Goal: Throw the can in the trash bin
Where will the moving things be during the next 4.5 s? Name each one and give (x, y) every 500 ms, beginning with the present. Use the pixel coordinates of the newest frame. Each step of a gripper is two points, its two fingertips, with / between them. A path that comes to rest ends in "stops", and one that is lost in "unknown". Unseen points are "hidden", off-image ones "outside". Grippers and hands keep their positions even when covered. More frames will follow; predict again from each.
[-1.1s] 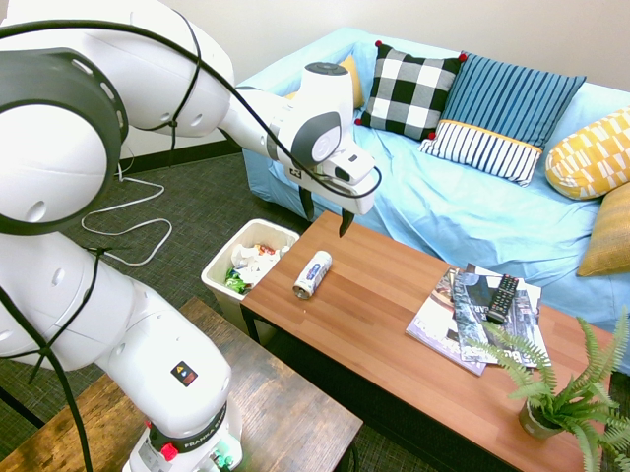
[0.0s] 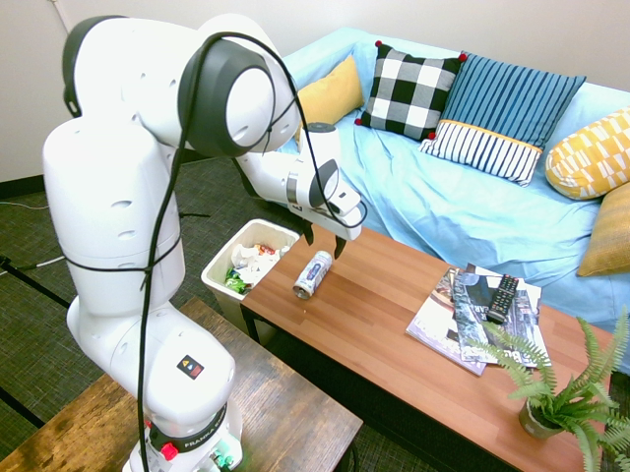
silver and blue drink can: (313, 274) (313, 274) (313, 274) (313, 273) (309, 254) (266, 228) (246, 224) (244, 225) (253, 245) (261, 265)
gripper: (337, 254)/(313, 241) (328, 267)/(305, 255) (324, 278)/(303, 268) (324, 281)/(304, 269) (324, 274)/(313, 268) (270, 218)/(262, 216) (252, 226)/(244, 225) (251, 227)/(243, 226) (252, 226)/(242, 224) (255, 227)/(237, 225)

